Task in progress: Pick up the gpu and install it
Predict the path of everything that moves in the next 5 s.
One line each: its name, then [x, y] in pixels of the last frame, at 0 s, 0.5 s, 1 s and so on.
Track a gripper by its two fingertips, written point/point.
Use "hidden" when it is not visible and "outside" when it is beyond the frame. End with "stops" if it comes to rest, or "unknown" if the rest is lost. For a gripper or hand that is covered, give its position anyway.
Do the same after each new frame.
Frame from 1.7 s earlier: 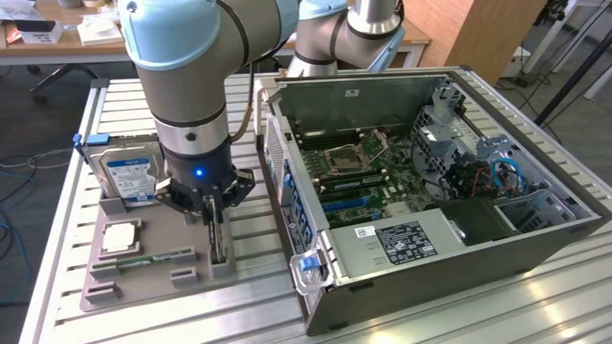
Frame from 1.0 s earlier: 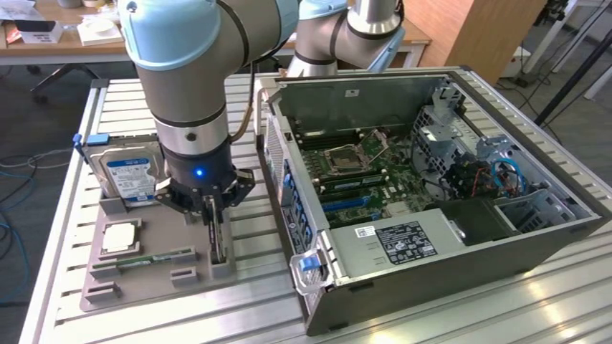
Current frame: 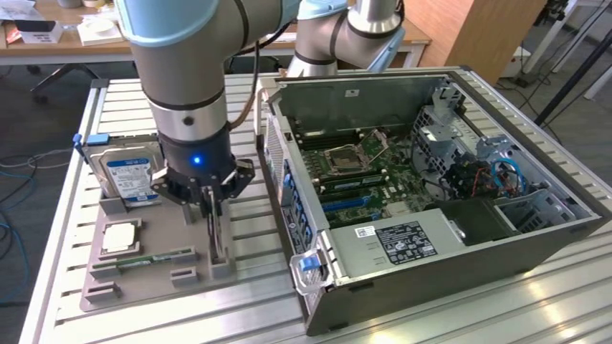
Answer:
graphics card: [213, 219] [211, 211] [209, 200] [207, 190] [205, 178] [203, 166] [201, 152] [199, 136] [197, 121] [197, 112] [198, 108]
gripper: [218, 212]/[207, 213] [216, 203]/[205, 204] [215, 193]/[203, 194] [213, 182]/[201, 184] [212, 171]/[199, 173] [210, 159]/[196, 160] [208, 146]/[194, 147] [206, 132]/[191, 133] [203, 116]/[188, 117] [202, 104]/[186, 105] [202, 103]/[186, 104]

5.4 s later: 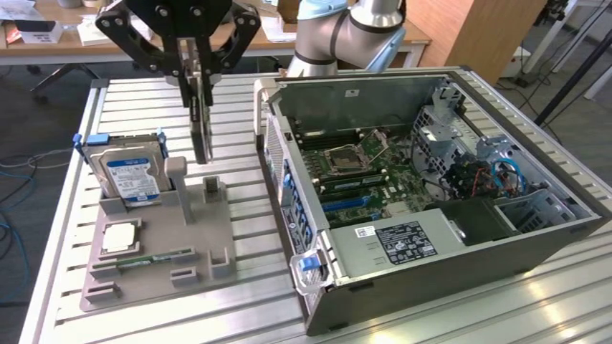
graphics card: [199, 105] [220, 103] [241, 102] [262, 100] [283, 99] [303, 98] [322, 97] [340, 96] [357, 96] [372, 95] [386, 95]
gripper: [208, 103]/[192, 104] [227, 101]/[212, 102] [248, 100]/[233, 100] [268, 98]/[254, 99] [287, 97]/[273, 97] [306, 95]/[292, 96] [324, 94]/[311, 95] [341, 92]/[329, 93] [358, 91]/[346, 92] [374, 90]/[363, 91] [390, 89]/[379, 90]

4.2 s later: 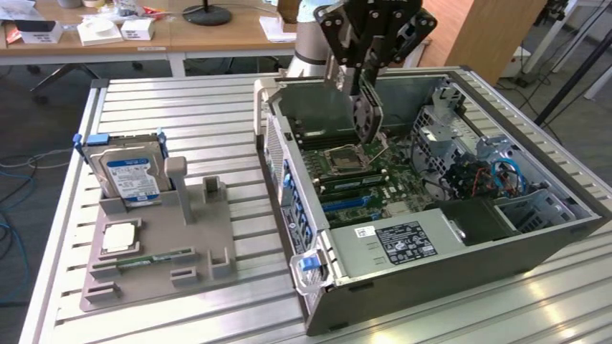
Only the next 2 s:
graphics card: [364, 96] [378, 95] [391, 95] [405, 94] [418, 94]
gripper: [365, 91]/[353, 91] [381, 90]/[369, 90] [396, 89]/[385, 89] [411, 88]/[400, 88] [423, 87]/[413, 87]

